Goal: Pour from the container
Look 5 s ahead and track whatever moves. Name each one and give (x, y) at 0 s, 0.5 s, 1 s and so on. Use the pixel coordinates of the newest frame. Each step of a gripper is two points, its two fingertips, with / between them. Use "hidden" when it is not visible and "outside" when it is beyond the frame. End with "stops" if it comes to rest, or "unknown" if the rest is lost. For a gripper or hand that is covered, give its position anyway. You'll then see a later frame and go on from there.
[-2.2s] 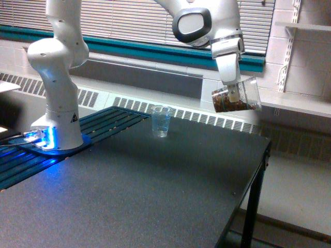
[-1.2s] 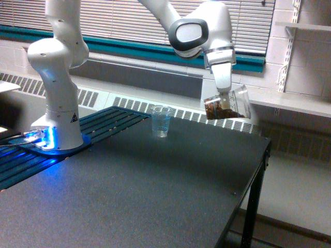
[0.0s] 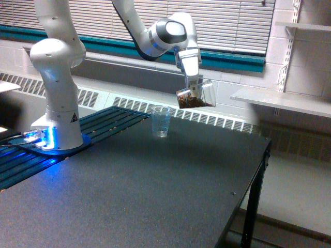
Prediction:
clear plastic pouring cup: (197, 95) (193, 86) (183, 81) (164, 78) (159, 78) (160, 80) (161, 82) (159, 83) (156, 84) (153, 86) (152, 86)
gripper: (196, 100)/(196, 100) (192, 91)/(192, 92) (184, 85)/(184, 85) (165, 82)/(165, 82) (157, 81)/(157, 82) (160, 82)/(160, 82) (161, 85)/(161, 85) (160, 84)/(160, 85) (156, 86)/(157, 87) (152, 89)/(153, 89) (151, 88)/(152, 89)

